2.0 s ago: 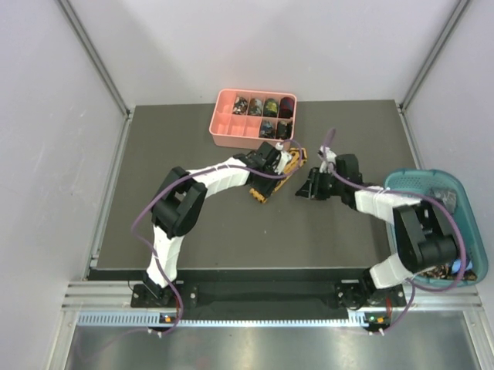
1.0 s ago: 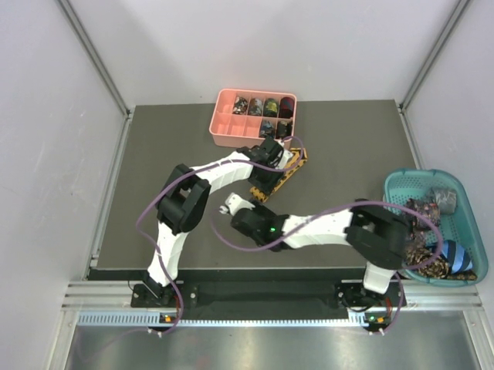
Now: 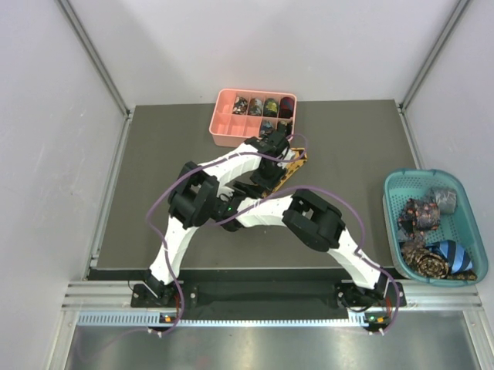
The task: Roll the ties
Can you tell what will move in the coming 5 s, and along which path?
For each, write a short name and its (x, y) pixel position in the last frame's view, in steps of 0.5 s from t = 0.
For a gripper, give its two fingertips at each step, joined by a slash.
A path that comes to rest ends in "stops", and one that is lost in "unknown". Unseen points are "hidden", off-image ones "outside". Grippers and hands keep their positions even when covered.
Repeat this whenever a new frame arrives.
yellow patterned tie: (279, 175) (279, 175) (279, 175) (273, 180) (260, 185) (253, 189) stops
robot's left gripper: (260, 189)/(268, 195) (260, 189)/(268, 195) (260, 187)/(278, 199) (240, 163)/(264, 169) (197, 174)/(219, 166) (194, 188)/(213, 176) (212, 198)/(234, 194) (221, 198)/(244, 203) (232, 199)/(253, 208) (233, 199)/(252, 208) (238, 200)/(251, 207)
robot's right gripper: (260, 196)/(264, 186) (263, 193)/(265, 188) (262, 195)/(264, 191) (259, 207)/(262, 202) (249, 217)/(252, 211) (245, 215)/(248, 210) (242, 211)/(244, 208) (243, 208)/(245, 206) (244, 206)/(246, 205) stops

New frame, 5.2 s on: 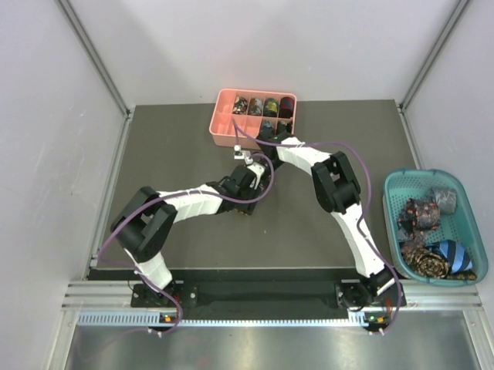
robot's right gripper: (245, 203)/(247, 202) (246, 197)/(252, 194) (248, 195)/(251, 194) (248, 197)/(250, 196) (247, 197)/(250, 196) (247, 197)/(250, 197) (248, 191)/(254, 191) (256, 185)/(263, 187) (269, 186)/(276, 187) (275, 208)/(286, 201) (252, 235)/(259, 222)

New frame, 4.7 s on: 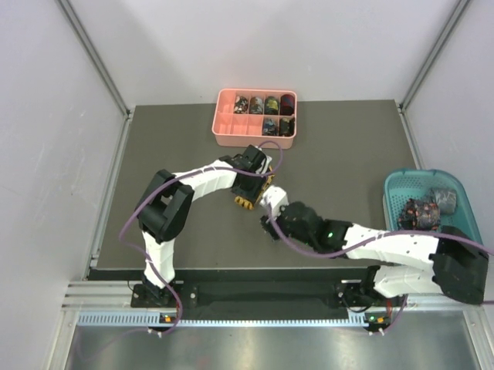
robot's left gripper: (244, 198)/(254, 203) (244, 198)/(254, 203) (244, 199)/(254, 204) (243, 199)/(253, 204) (243, 199)/(253, 204) (240, 200)/(258, 209) (232, 183)/(255, 187) (186, 172)/(208, 162) (178, 195)/(196, 179) (205, 200)/(226, 193) (217, 191)/(239, 195)
robot's right gripper: (264, 225)/(274, 213) (247, 227)/(252, 215) (240, 212)/(243, 200) (247, 203)/(249, 191) (248, 200)/(249, 192) (248, 201)/(250, 194) (247, 202)/(249, 195) (242, 205)/(245, 197) (241, 201)/(245, 194) stops

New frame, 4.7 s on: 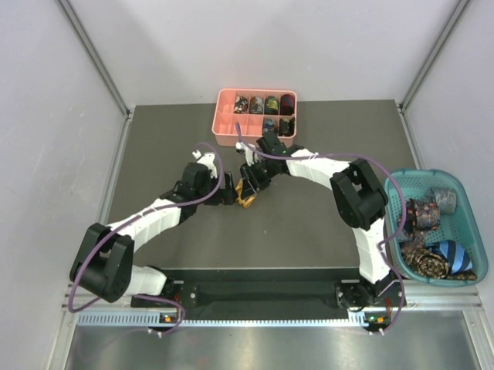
yellow patterned tie: (248, 190) (248, 190) (248, 190) (292, 140) (311, 143) (320, 147) (320, 149) (320, 146) (305, 152) (290, 154) (274, 150)
pink compartment tray: (255, 118) (255, 118) (255, 118) (255, 118) (255, 118) (254, 118) (257, 121) (274, 148) (297, 167) stops
robot's left gripper: (214, 194)/(237, 195) (219, 193)/(241, 197) (205, 192)/(229, 188) (195, 149)/(216, 140) (203, 130)/(222, 124) (205, 125)/(213, 122) (216, 134)/(216, 134) (233, 161)/(233, 161) (247, 182)/(261, 179) (230, 175)/(246, 171) (228, 191)/(244, 187)
robot's right gripper: (242, 199)/(246, 196) (242, 198)/(246, 196) (248, 193)/(251, 192) (293, 140)/(298, 139) (314, 143)/(320, 143) (322, 147)/(328, 147) (322, 149)/(329, 150) (323, 143)/(329, 144) (304, 148)/(310, 149) (283, 146)/(290, 147) (263, 146)/(270, 147)

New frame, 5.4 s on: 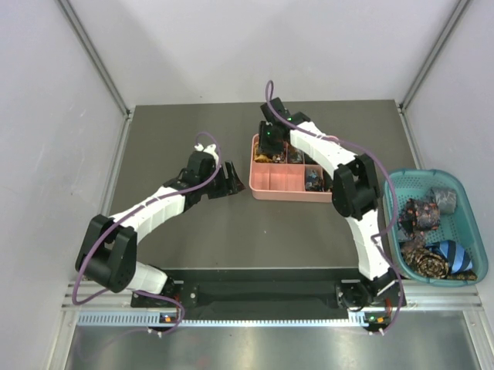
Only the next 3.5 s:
robot's left gripper: (228, 191)/(244, 187) (229, 191)/(245, 188) (229, 191)/(244, 188) (227, 189)/(243, 186) (225, 190)/(242, 188) (213, 193)/(234, 193) (210, 210)/(230, 212) unknown
robot's right gripper: (258, 155)/(265, 155) (255, 159)/(266, 160) (255, 155)/(269, 156) (259, 148)/(265, 149) (259, 154)/(265, 154) (277, 156)/(306, 153) (311, 202)/(338, 198) unknown

